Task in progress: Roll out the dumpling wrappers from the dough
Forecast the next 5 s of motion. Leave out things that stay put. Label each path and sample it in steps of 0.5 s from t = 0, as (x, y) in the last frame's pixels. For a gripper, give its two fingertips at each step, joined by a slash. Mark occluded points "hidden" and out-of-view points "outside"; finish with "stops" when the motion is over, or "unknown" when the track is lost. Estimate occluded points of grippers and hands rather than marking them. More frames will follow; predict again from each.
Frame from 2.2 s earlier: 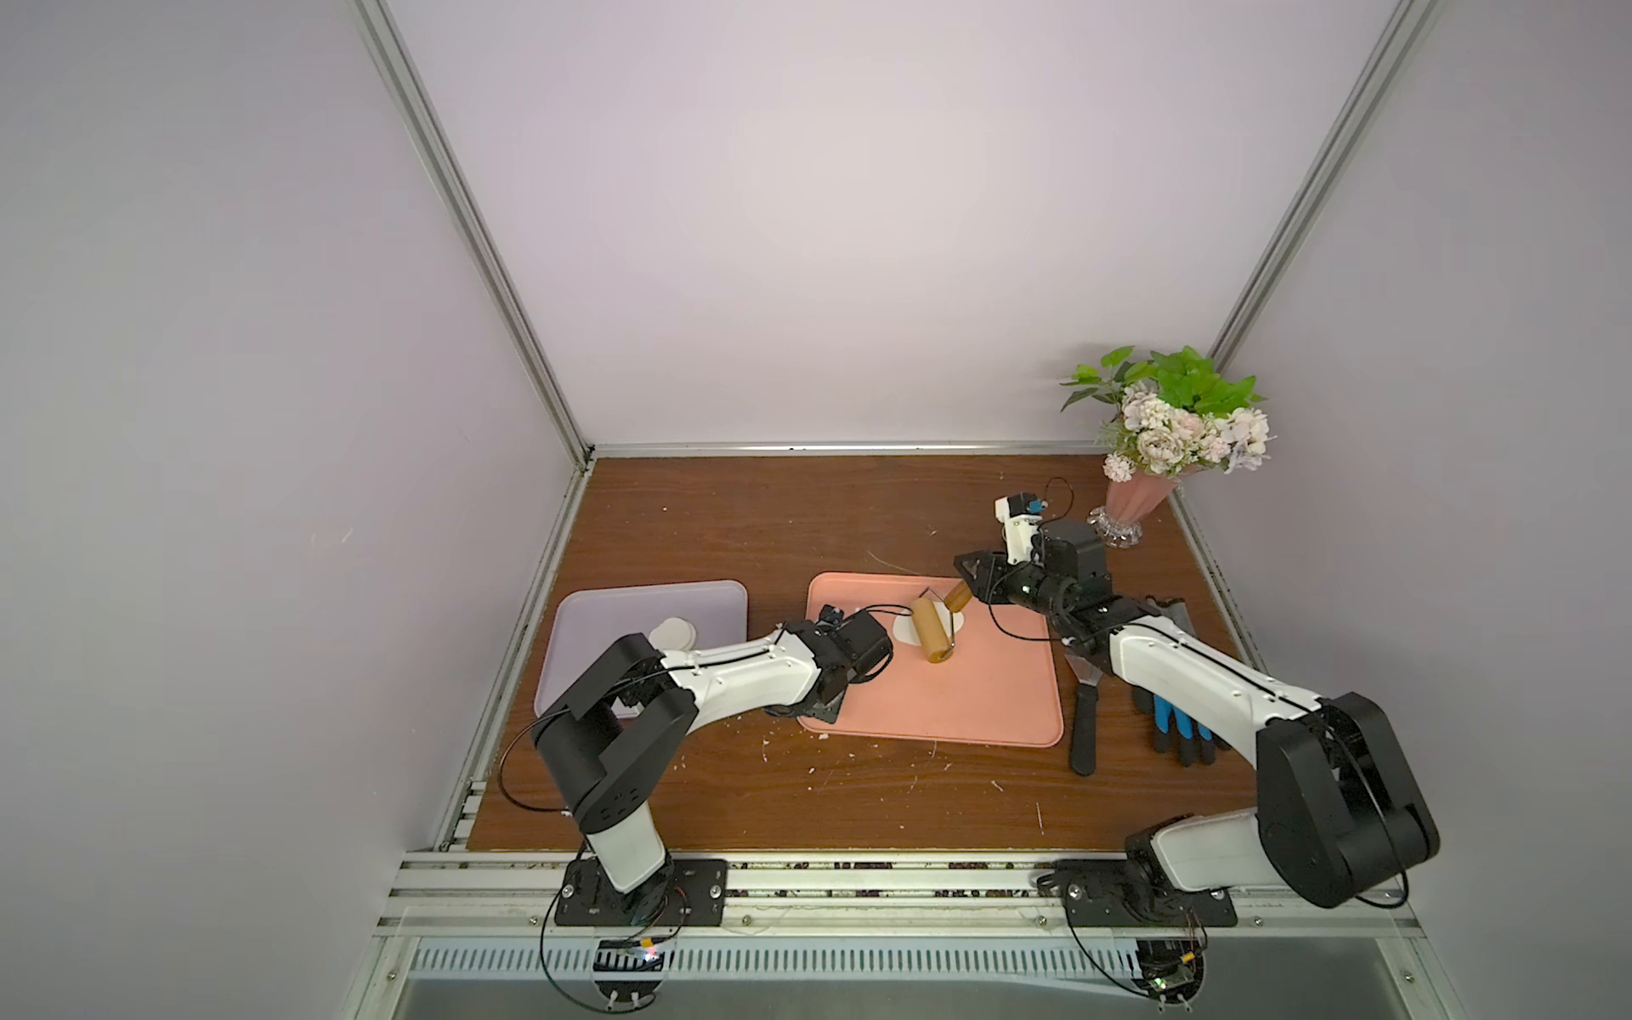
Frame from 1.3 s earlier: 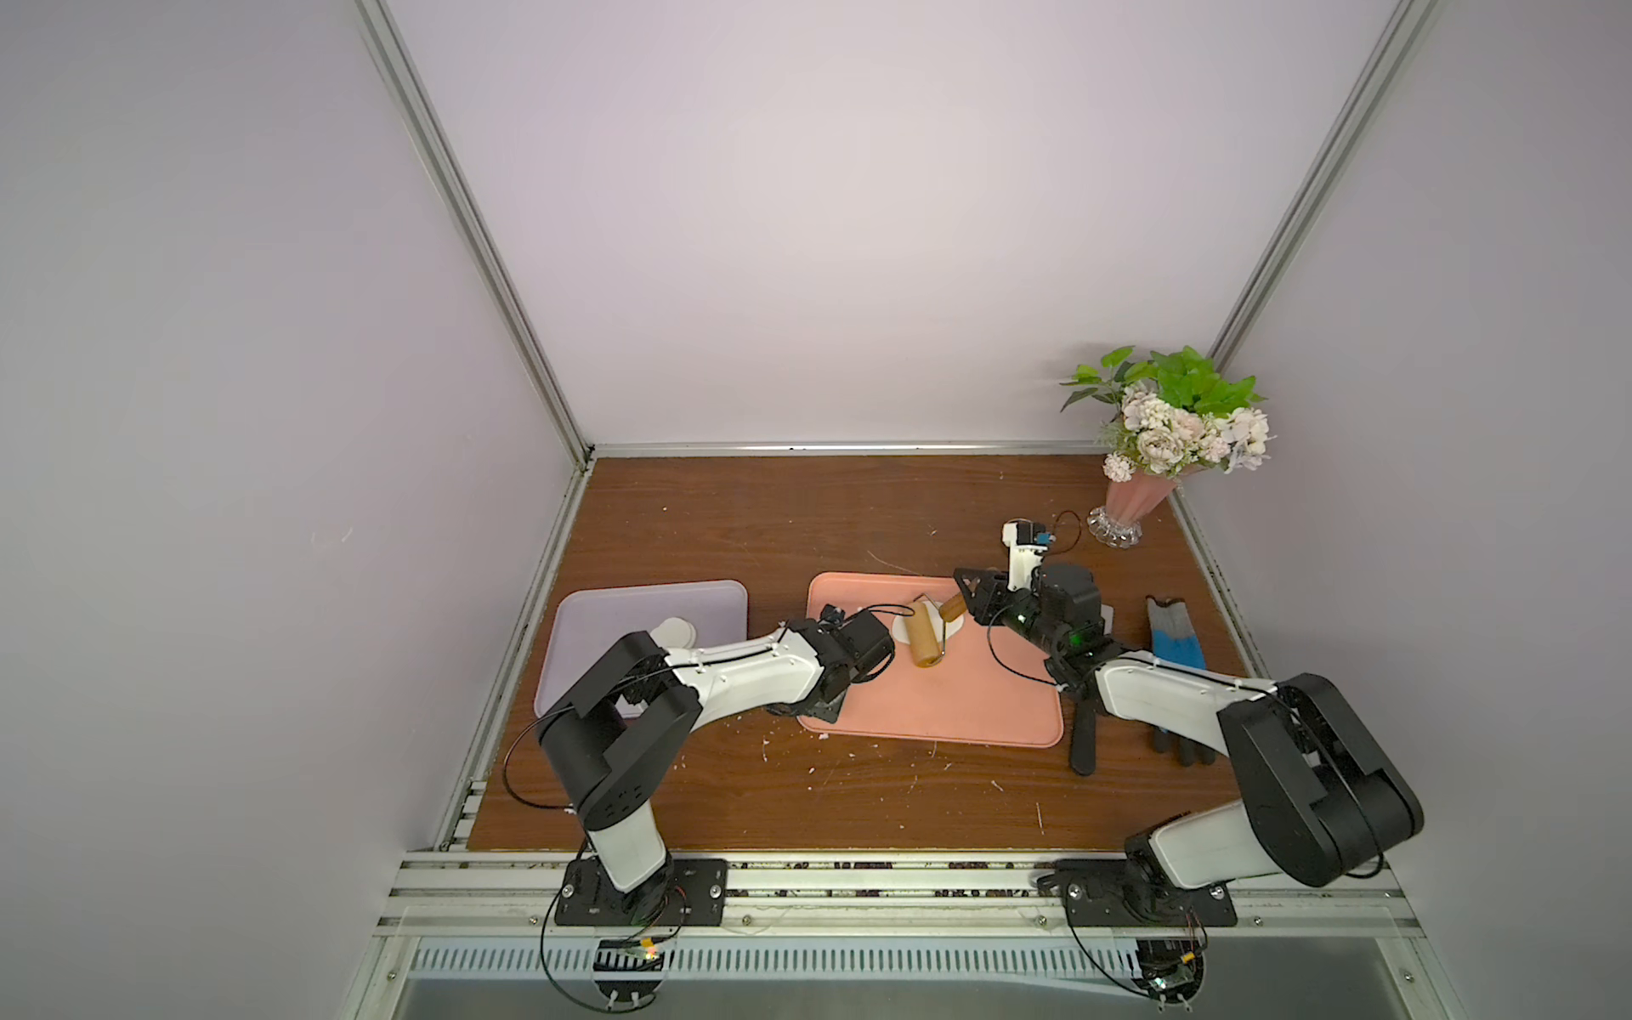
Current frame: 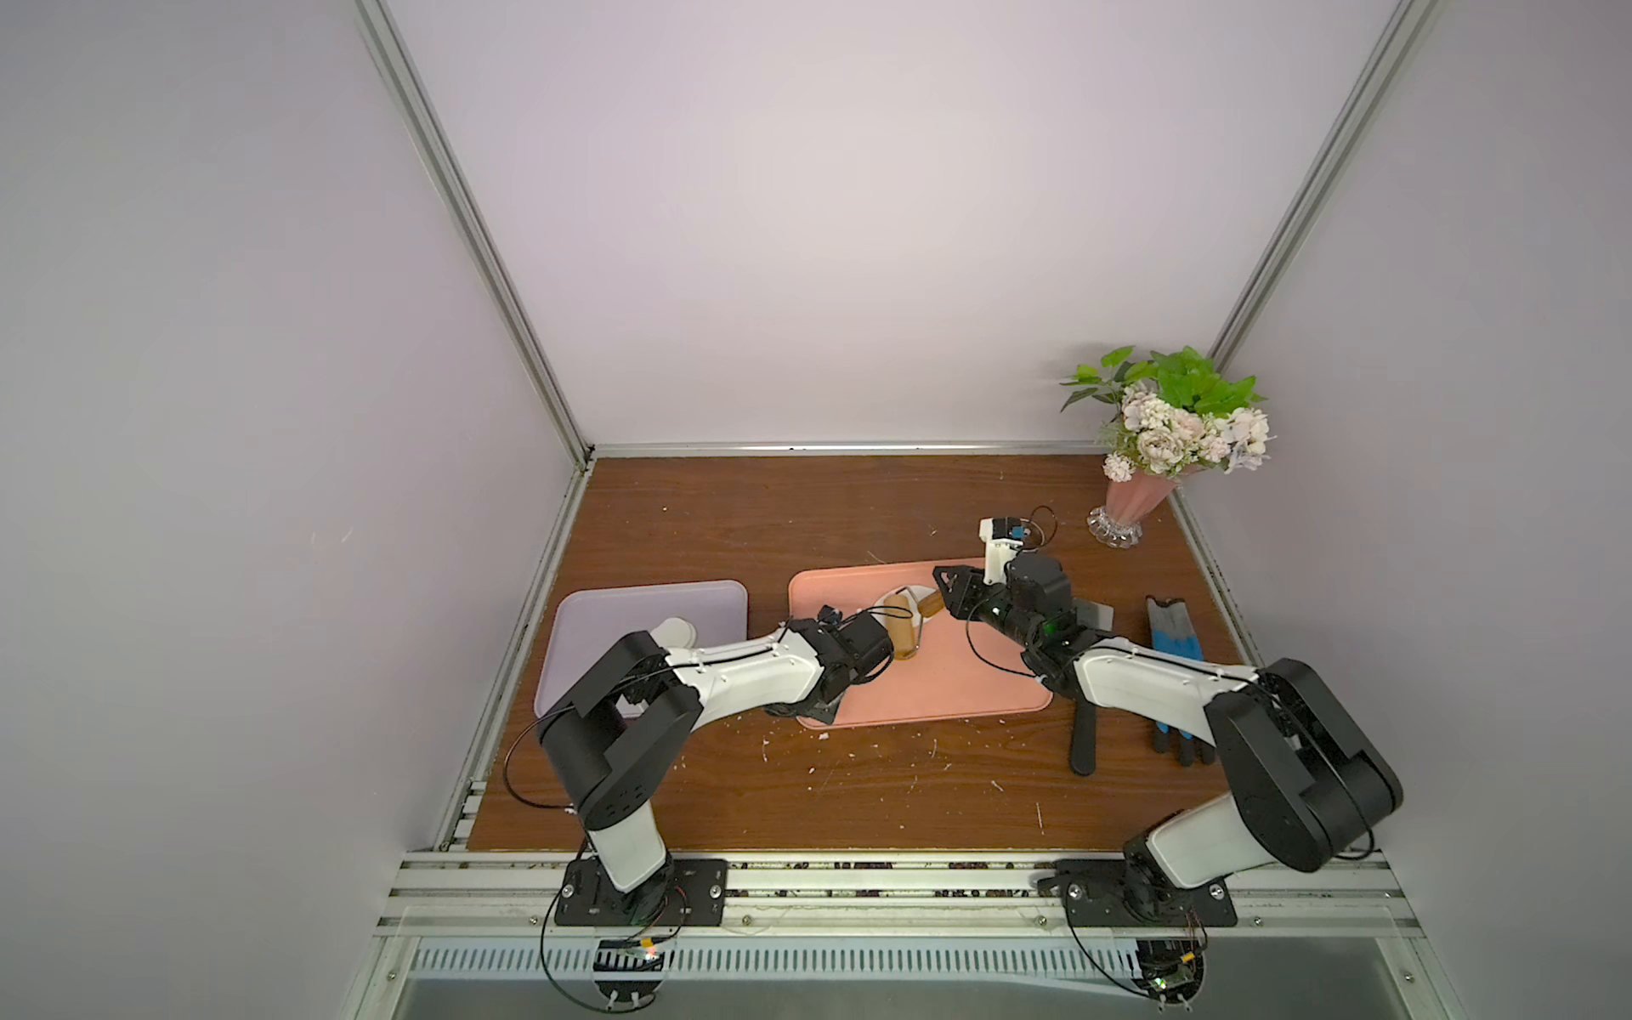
robot's right gripper: (935, 573)/(947, 575) (933, 551)/(946, 552) (931, 560)/(943, 561) (920, 572)/(931, 572) (918, 559)/(930, 559) (957, 548)/(969, 550) (945, 563)/(957, 564) (933, 557)/(944, 558) (911, 565)/(923, 566) (904, 569)/(915, 568) (959, 560)/(971, 560)

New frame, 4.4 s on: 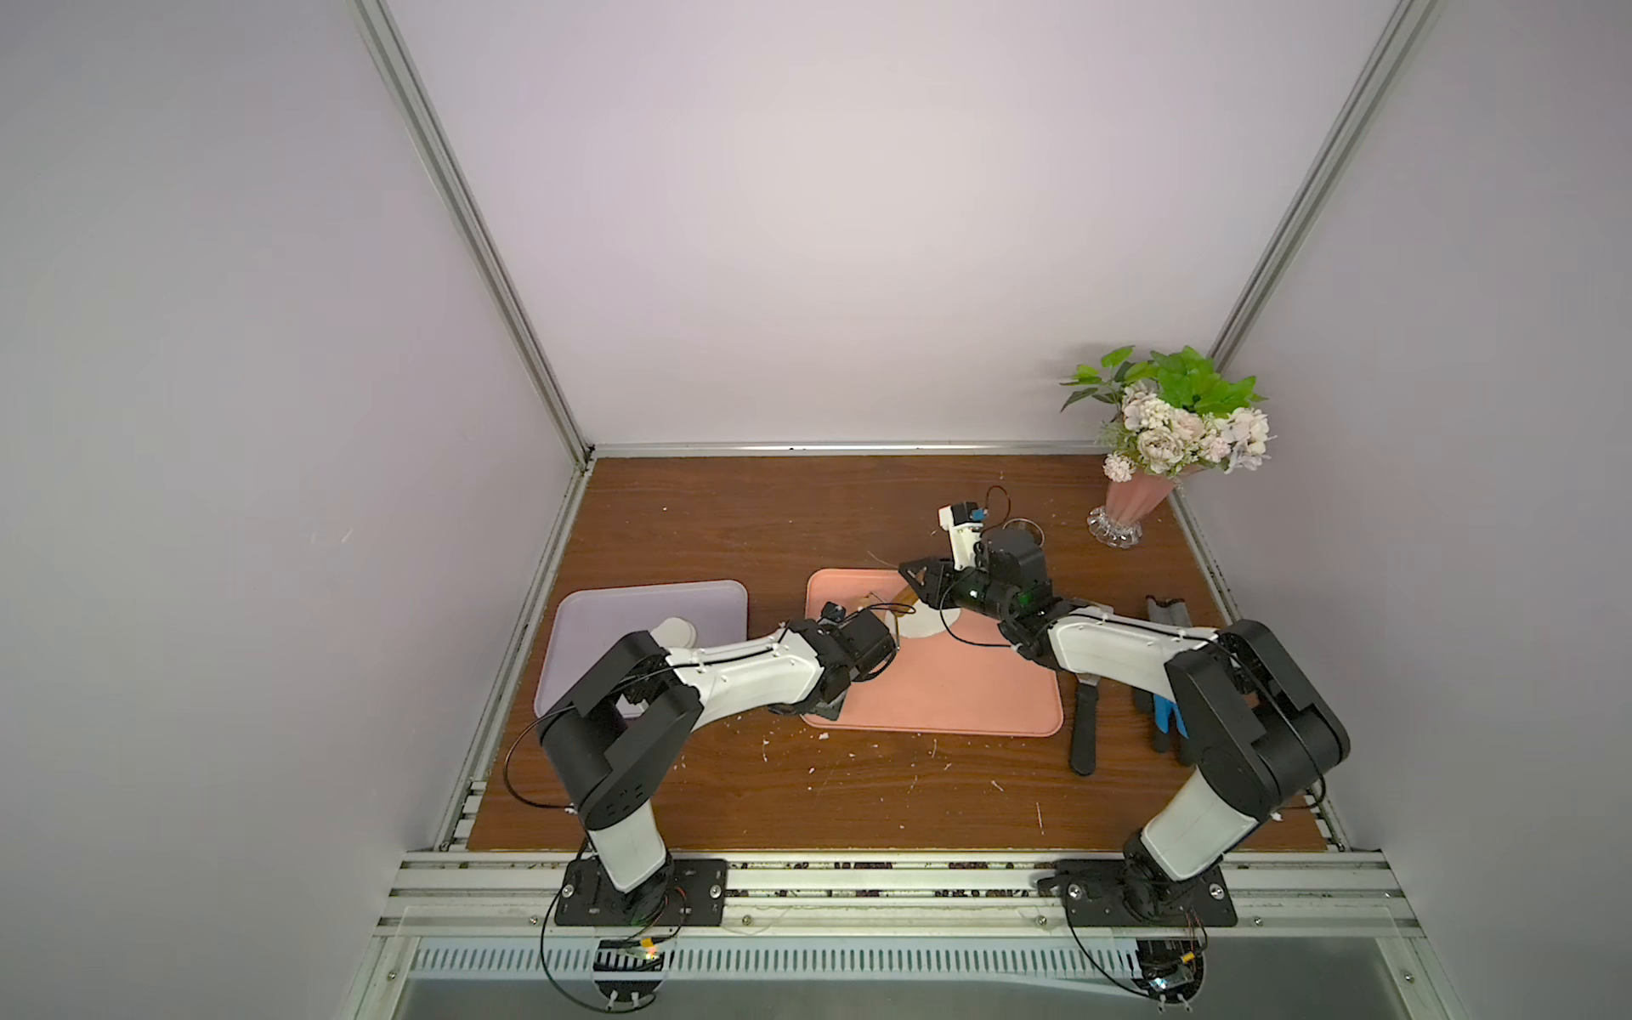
wooden dough roller: (885, 612) (909, 615) (923, 618) (904, 622) (915, 615) (941, 602) (979, 599) (976, 592) (953, 599) (954, 607) (966, 607)
robot's right gripper: (902, 568)/(912, 568) (962, 552)/(974, 553) (940, 574)/(951, 573) (915, 575)/(925, 574) (937, 565)/(949, 564) (942, 551)/(954, 552) (1007, 554)/(1022, 556) (1008, 549)/(1023, 552) (961, 554)/(974, 556) (979, 557)/(993, 559) (992, 559)/(1006, 561)

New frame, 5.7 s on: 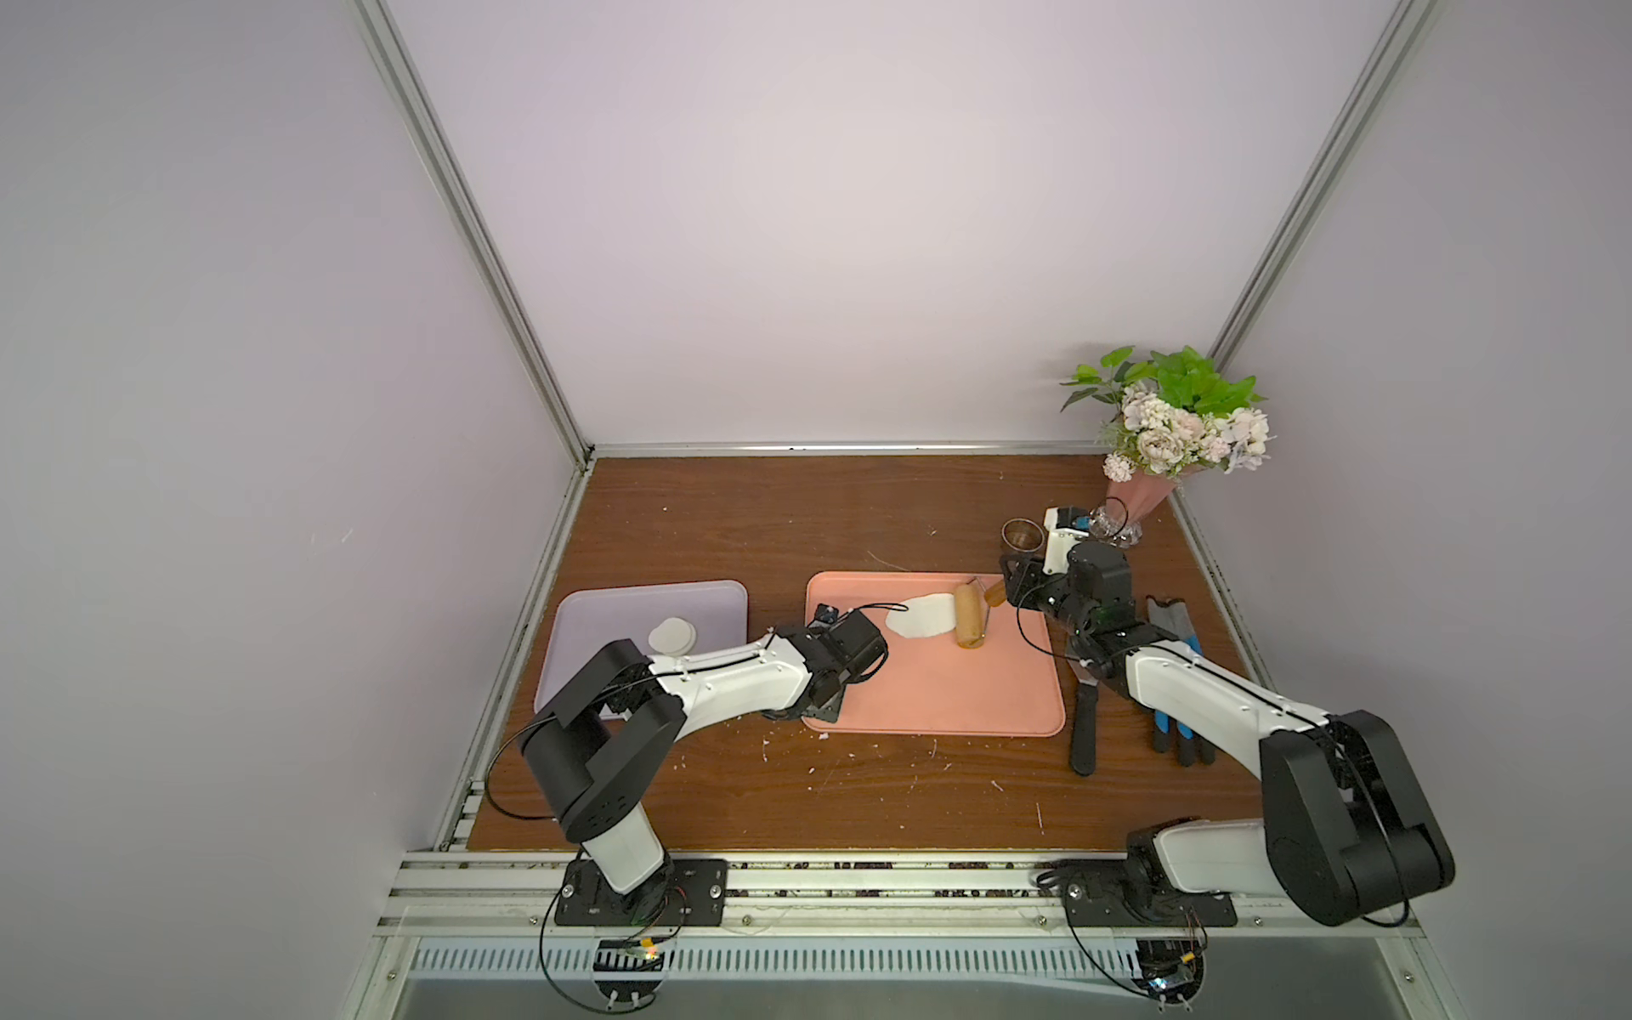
wooden dough roller: (982, 604) (1007, 612) (1040, 604) (1067, 591) (1086, 582) (1105, 573) (1103, 575) (1100, 595) (1090, 601) stops
robot's left gripper: (799, 694)/(800, 694) (799, 694)/(799, 694) (791, 701)/(791, 701) (775, 709)/(779, 710) (766, 704)/(787, 709) (763, 703)/(788, 708) (766, 698)/(792, 703) (766, 697)/(792, 702) (767, 695)/(793, 700) (769, 690)/(795, 695) (776, 673)/(803, 677)
robot's right gripper: (1009, 561)/(1023, 564) (1037, 561)/(1051, 565) (1059, 553)/(1074, 557) (1154, 546)/(1167, 556) (1203, 569)/(1213, 582) (1183, 553)/(1190, 566) (1157, 556)/(1164, 569) (1148, 587)/(1159, 603) (1125, 611)/(1154, 642) (1125, 604)/(1156, 631) (1068, 542)/(1090, 555)

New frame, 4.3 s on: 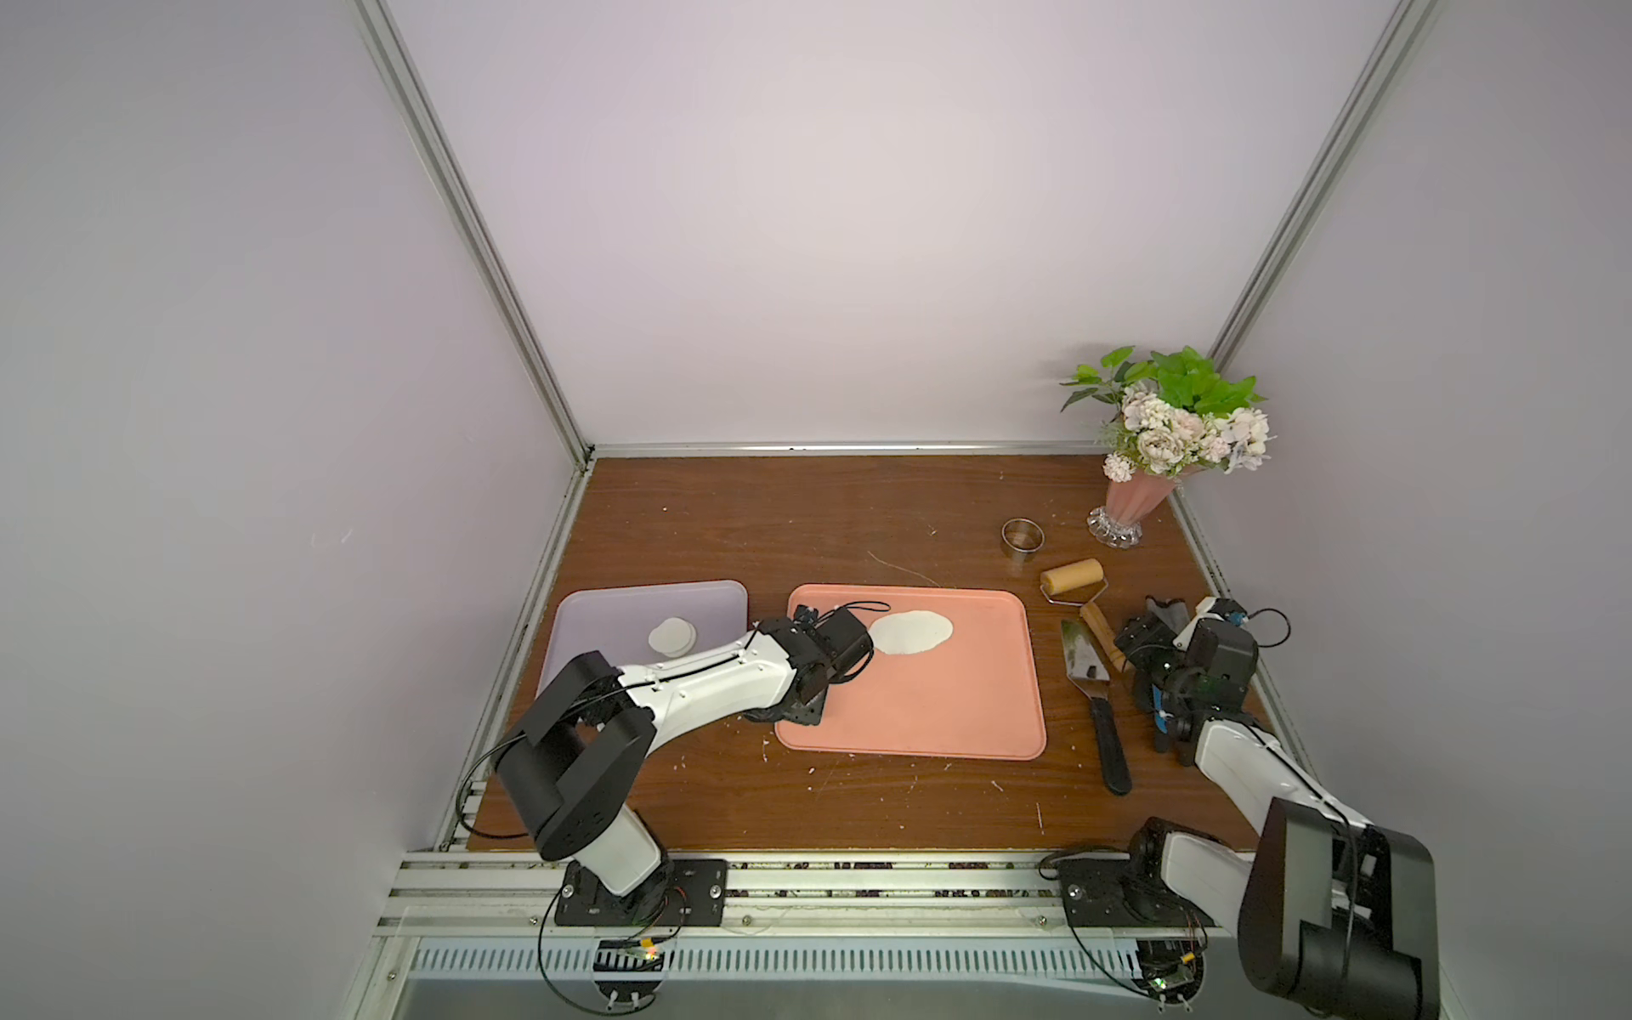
metal ring cutter: (1023, 538) (1023, 538) (1023, 538) (1023, 538) (1024, 540) (1021, 543) (995, 547) (964, 559) (934, 597) (928, 608) (925, 616)
robot's left gripper: (767, 695)/(792, 700) (776, 677)/(802, 682) (774, 671)/(801, 674) (770, 672)/(797, 674) (766, 675)/(794, 677) (764, 676)/(791, 678) (770, 646)/(809, 646) (836, 575)/(871, 574) (877, 585)/(913, 584) (895, 596)/(910, 596) (904, 605)/(905, 605)
robot's right gripper: (1129, 617)/(1161, 649) (1084, 563)/(1112, 581) (1055, 528)/(1077, 540) (1034, 534)/(1052, 544) (1034, 542)/(1045, 548) (1033, 548)/(1035, 549) (1025, 523)/(1027, 524) (973, 561)/(975, 561) (945, 594)/(947, 593) (937, 600)/(940, 599) (937, 607)/(940, 606)

